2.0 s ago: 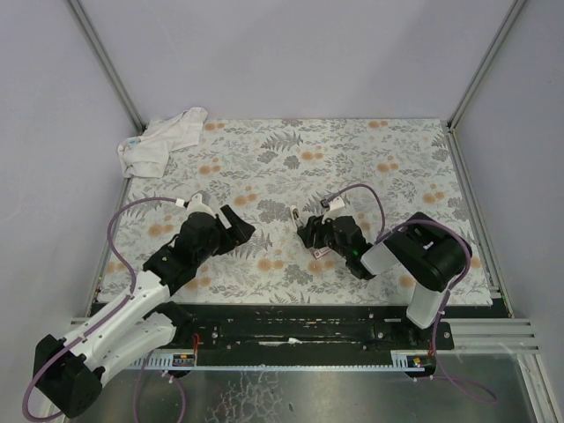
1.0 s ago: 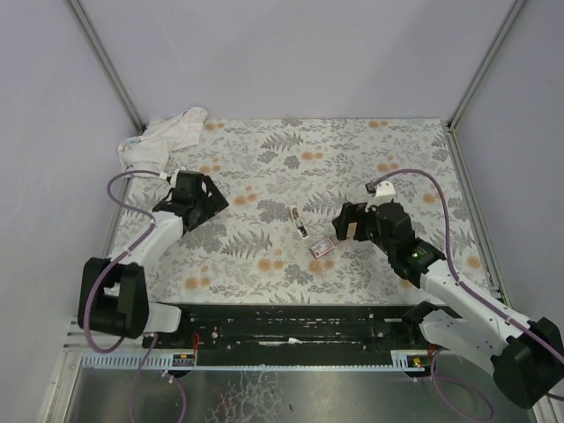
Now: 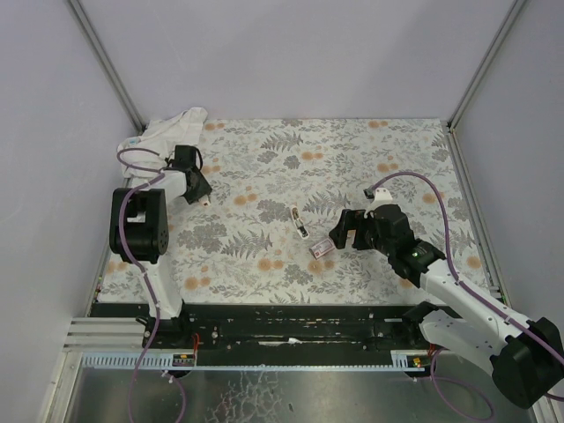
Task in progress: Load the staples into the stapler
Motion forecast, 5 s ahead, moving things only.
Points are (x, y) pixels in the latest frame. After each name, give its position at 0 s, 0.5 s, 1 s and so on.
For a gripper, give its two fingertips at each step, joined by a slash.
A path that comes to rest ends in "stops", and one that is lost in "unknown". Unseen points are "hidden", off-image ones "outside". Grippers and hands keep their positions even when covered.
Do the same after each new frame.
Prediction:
small pink and white stapler: (202, 196) (212, 217) (272, 256) hidden hidden hidden (296, 281) (297, 281) (294, 282) (289, 281) (286, 280)
robot's left gripper: (196, 198)/(203, 193) (211, 215)/(219, 210) (278, 250)/(284, 249) (289, 276)/(297, 276) (288, 279)/(301, 280) (287, 276)/(300, 276) (288, 270)/(300, 269) (288, 271)/(295, 270) (289, 271)/(293, 271) (283, 271)/(288, 270) (281, 269)/(284, 269)
robot's right gripper: (331, 233)/(357, 231) (329, 234)/(355, 231) (318, 240)/(340, 243) (308, 253)/(327, 260) (303, 260)/(321, 266) (304, 266)/(317, 271) (305, 272)/(317, 276) (307, 274)/(318, 278) (303, 273)/(316, 278) (294, 276)/(305, 281) (289, 275)/(295, 278)

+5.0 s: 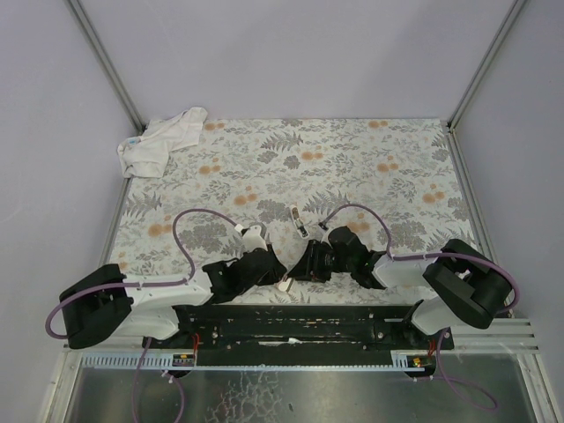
small pink and white stapler: (285, 280) (285, 278) (291, 269) (294, 262) (295, 257) (297, 251) (298, 246) (293, 236) (286, 233) (286, 237) (286, 238)
robot's left gripper: (281, 269)/(285, 269) (280, 266)/(284, 265) (281, 256)/(284, 255) (266, 270)/(275, 265) (270, 258)/(280, 246) (289, 249)/(294, 238) (291, 243)/(292, 239) (271, 222)/(273, 220) (278, 220)/(282, 221) (283, 223)/(286, 225) (279, 221)/(289, 228)
robot's right gripper: (289, 275)/(295, 277) (288, 272)/(293, 274) (299, 263)/(304, 261) (306, 251)/(311, 247) (309, 249)/(314, 244) (310, 243)/(314, 237) (311, 243)/(315, 237) (315, 246)/(329, 233) (320, 249)/(338, 236) (320, 251)/(338, 238) (322, 246)/(344, 236)

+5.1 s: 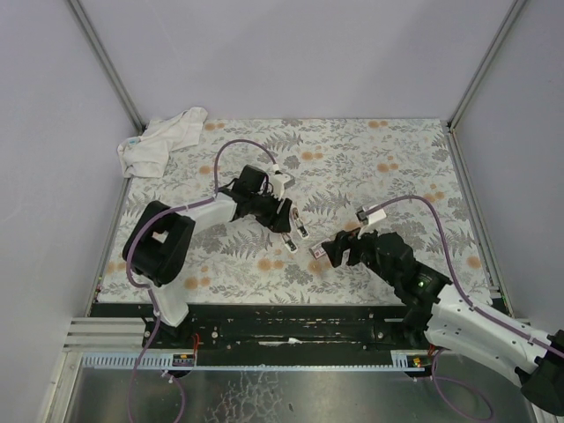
robot's left gripper: (278, 220)/(289, 228) (249, 180)/(272, 188) (217, 186)/(243, 188) (215, 186)/(241, 187) (214, 186)/(240, 187) (213, 185)/(239, 186) (212, 187)/(239, 188) (210, 188)/(237, 188) stops
robot's right gripper: (323, 243)/(344, 233) (337, 231)/(350, 227) (338, 235)/(345, 232) (334, 236)/(341, 232) (334, 237)/(340, 234) (335, 235)/(338, 234) (333, 227)/(336, 225) (292, 260)/(294, 257) (289, 274)/(290, 271) (293, 275)/(294, 272) (296, 277)/(301, 267)

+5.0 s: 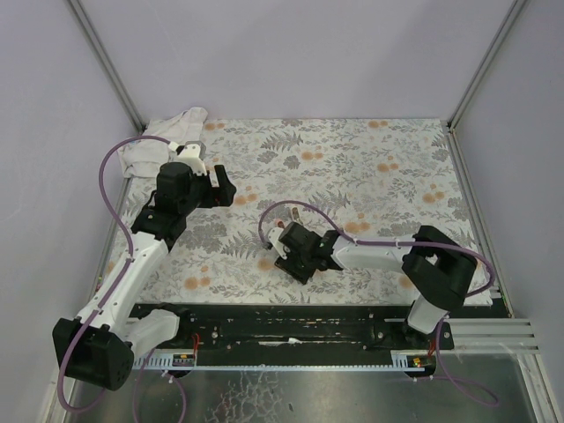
robot's right gripper: (296, 278)/(302, 267) (299, 275)/(311, 261) (299, 279)/(310, 267) (297, 277)/(308, 267) (299, 275)/(310, 265) (295, 279)/(307, 268) (294, 277)/(305, 266) (298, 272)/(309, 262) (302, 267)/(311, 258) (292, 260)/(302, 253) (294, 265)/(303, 260)

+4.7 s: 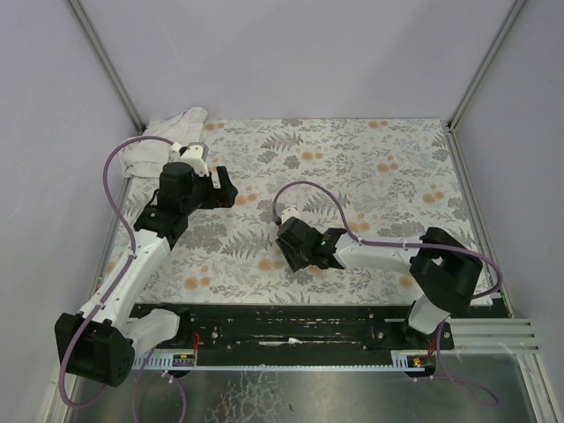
robot's right gripper: (291, 261)/(301, 254) (294, 266)/(302, 260) (291, 265)/(298, 261) (292, 265)/(297, 262) (294, 263)/(297, 261) (295, 234)/(298, 232) (290, 237)/(293, 236) (289, 240)/(291, 238) (289, 240)/(291, 239) stops

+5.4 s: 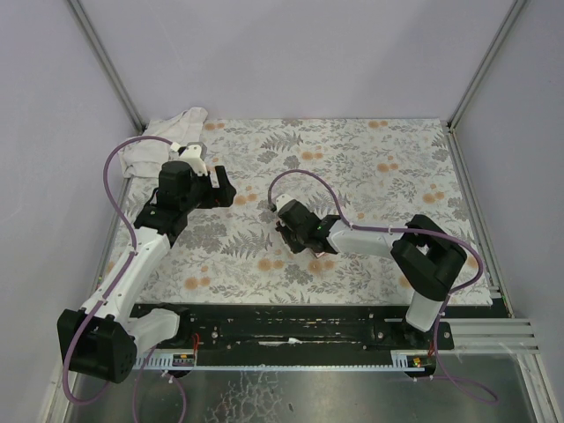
robot's right gripper: (291, 243)/(292, 242) (292, 242)/(292, 241) (292, 242)/(292, 242) (296, 236)/(296, 236) (297, 242)/(297, 242) (307, 265)/(307, 264) (301, 267)/(308, 262) (304, 269)/(312, 265) (302, 268)/(309, 265) stops

